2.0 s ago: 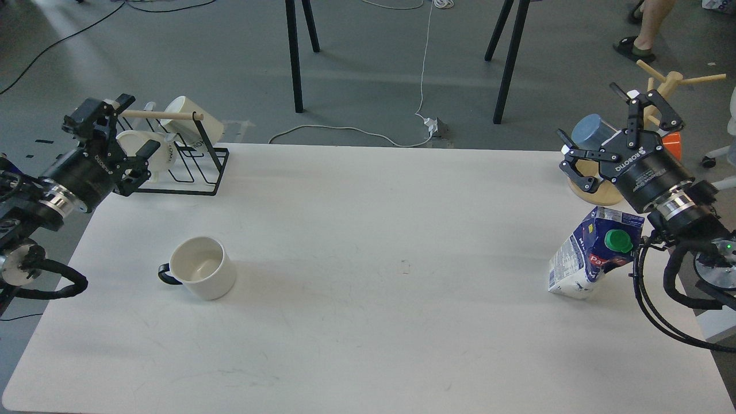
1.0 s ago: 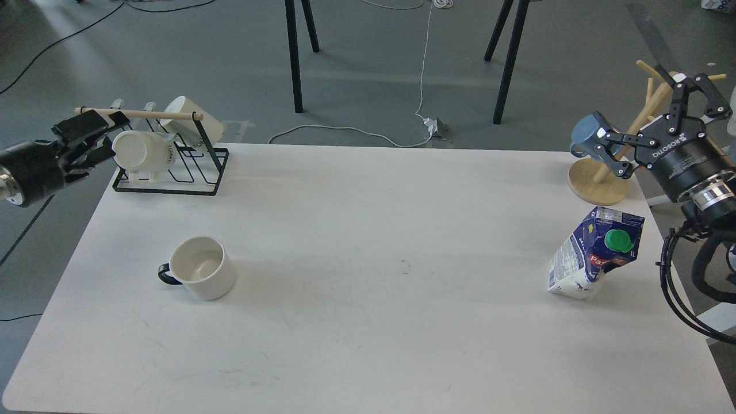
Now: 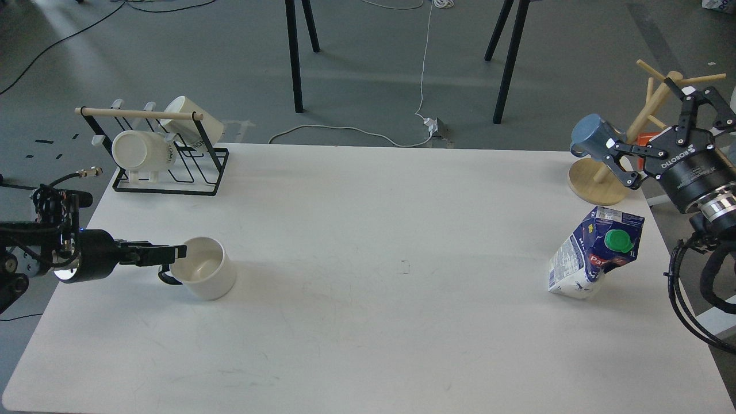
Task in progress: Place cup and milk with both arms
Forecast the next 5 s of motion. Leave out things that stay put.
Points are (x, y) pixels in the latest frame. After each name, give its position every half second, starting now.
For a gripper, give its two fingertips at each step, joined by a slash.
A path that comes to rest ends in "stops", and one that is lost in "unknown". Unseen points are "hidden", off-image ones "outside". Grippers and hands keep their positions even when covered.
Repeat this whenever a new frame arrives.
white mug with black handle: (202, 268) (202, 268) (200, 264) (199, 238) (198, 212) (335, 228) (381, 276) (383, 297) (380, 305) (380, 314) (379, 314)
robot's left gripper: (179, 254)/(143, 252) (186, 263)/(156, 261) (176, 261)/(172, 261) (173, 274)/(170, 274) (170, 229)/(167, 229) (334, 207)/(331, 205) (378, 266)/(375, 262) (376, 280)/(372, 274) (373, 284)/(368, 277) (375, 296)/(355, 268) (342, 165)/(314, 158)
robot's right gripper: (661, 89)/(605, 129) (677, 87)/(619, 126) (681, 90)/(623, 129) (689, 90)/(629, 129) (702, 88)/(639, 125) (732, 104)/(665, 133) outside/(673, 141) outside/(677, 152) outside/(678, 154) outside/(678, 156) outside

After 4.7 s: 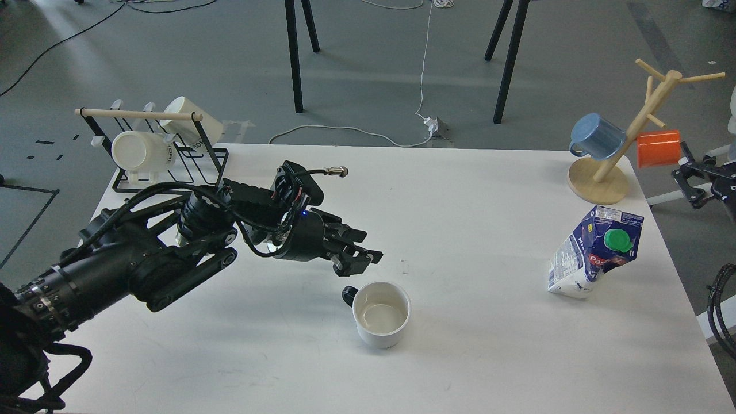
blue and white milk carton with green cap: (593, 253) (593, 253) (593, 253) (593, 253) (593, 253) (593, 253) (592, 253) (586, 251) (576, 248) (542, 250) (487, 266)
robot's left gripper: (376, 263)/(352, 234) (251, 80)/(239, 106) (120, 56)/(150, 99) (111, 94)/(142, 134) (110, 110)/(140, 149) (113, 120)/(142, 159) (117, 125)/(146, 163) (119, 126)/(147, 164) (116, 127)/(144, 166) stops
robot's right gripper: outside/(683, 149) outside outside (712, 298)/(655, 317) (642, 302)/(591, 319) (616, 277)/(566, 293) (605, 274)/(556, 288) (602, 262)/(555, 274) (576, 261)/(553, 267) (543, 247)/(521, 254) (489, 282)/(468, 294)

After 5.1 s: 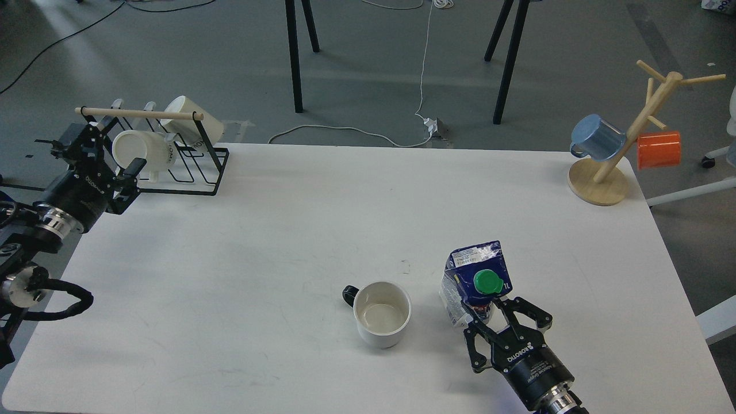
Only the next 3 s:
blue and white milk carton with green cap: (475, 285) (458, 292) (452, 296) stops
robot's right gripper: (481, 293)/(461, 306) (465, 297)/(444, 311) (455, 306)/(433, 322) (470, 306)/(429, 336) (530, 334)/(489, 364) (679, 199)/(622, 227) (614, 108)/(566, 145)

